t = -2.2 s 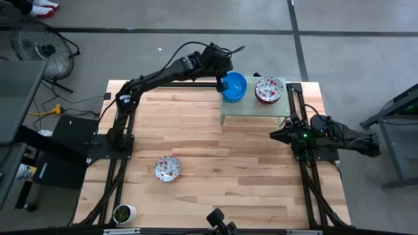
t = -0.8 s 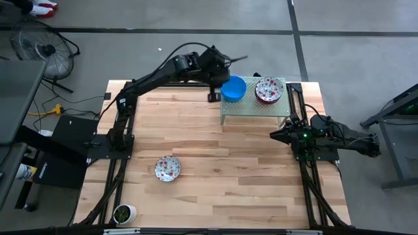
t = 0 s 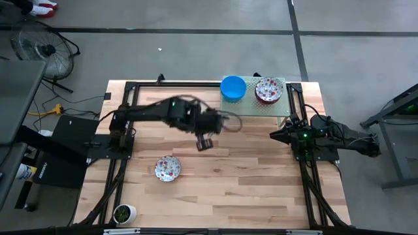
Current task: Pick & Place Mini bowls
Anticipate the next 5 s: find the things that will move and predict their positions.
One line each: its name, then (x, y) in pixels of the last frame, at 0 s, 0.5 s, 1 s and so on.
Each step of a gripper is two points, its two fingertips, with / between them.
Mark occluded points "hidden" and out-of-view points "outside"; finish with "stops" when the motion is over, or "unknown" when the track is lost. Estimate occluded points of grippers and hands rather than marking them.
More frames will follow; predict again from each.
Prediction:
red mini bowl with floral interior: (168, 168) (168, 168) (168, 168) (168, 168) (168, 168) (168, 168) (168, 168) (168, 168) (168, 170) (175, 166) (186, 157)
robot's left gripper: (207, 125)/(207, 125) (196, 152)/(196, 152) (196, 161)/(196, 161) (170, 158)/(170, 158) (161, 159)/(161, 159) (157, 156)/(161, 160) (157, 160)/(163, 166) (157, 163)/(162, 167) (162, 165)/(162, 165) (168, 160)/(168, 160) (183, 151)/(183, 151)

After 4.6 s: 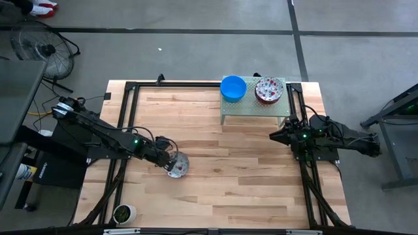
red mini bowl with floral interior: (176, 164) (189, 155) (194, 144) (193, 122) (199, 113) (206, 113) (209, 112) (211, 110) (212, 108) (217, 108) (231, 98)
robot's left gripper: (171, 159)/(171, 159) (186, 148)/(186, 148) (189, 134)/(189, 134) (182, 114)/(182, 115) (190, 105)/(190, 105) (196, 104)/(197, 104) (204, 106)/(204, 106) (204, 105)/(204, 105) (204, 105)/(204, 105) (203, 105)/(208, 112) (200, 95)/(206, 105)
robot's right gripper: (269, 138)/(269, 136) (271, 143)/(270, 141) (258, 139)/(258, 136) (241, 132)/(241, 127) (222, 125)/(226, 115) (210, 125)/(215, 111) (212, 116)/(218, 103) (214, 110)/(221, 100) (217, 104)/(219, 101) stops

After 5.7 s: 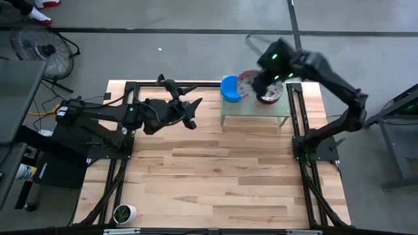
red mini bowl with floral interior: (251, 85) (268, 76) (270, 82) (270, 86) stops
robot's left gripper: (196, 85)/(201, 96) (199, 83)/(203, 95) (202, 93)/(205, 104) (206, 100)/(207, 111) (206, 102)/(208, 113) (206, 102)/(208, 113) (206, 102)/(208, 113) (203, 106)/(205, 116) (206, 103)/(207, 114) (203, 102)/(203, 113) (180, 104)/(182, 115)
robot's right gripper: (253, 80)/(254, 79) (276, 75)/(277, 75) (276, 87)/(277, 87) (277, 91)/(277, 91) (274, 90)/(276, 91) (274, 82)/(279, 83) (281, 78)/(285, 77) (287, 81)/(287, 81) (276, 87)/(276, 87) (278, 83)/(278, 83) (286, 93)/(286, 93)

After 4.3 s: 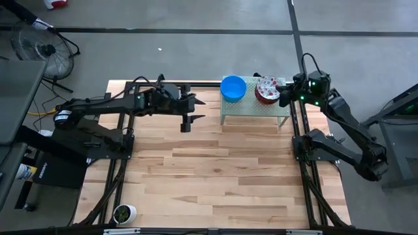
robot's left gripper: (206, 104)/(206, 115) (188, 102)/(190, 113) (176, 110)/(178, 120) (170, 113)/(173, 123) (165, 111)/(167, 118) (157, 110)/(160, 116) (160, 112)/(162, 118) (163, 116)/(165, 122) stops
robot's right gripper: (276, 87)/(276, 87) (284, 83)/(284, 83) (291, 102)/(291, 101) (293, 107)/(293, 107) (293, 108)/(293, 108) (293, 110)/(293, 110) (295, 114)/(295, 114) (296, 101)/(296, 101) (285, 96)/(285, 96) (280, 106)/(280, 106) (277, 117)/(277, 117)

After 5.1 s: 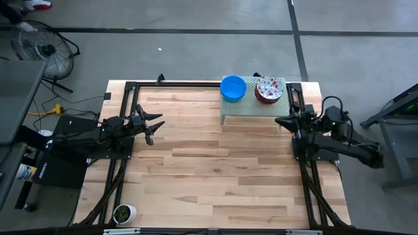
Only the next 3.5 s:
robot's right gripper: (275, 119)/(275, 119) (265, 122)/(265, 122) (262, 125)/(262, 125) (260, 134)/(260, 134) (258, 138)/(258, 138) stops

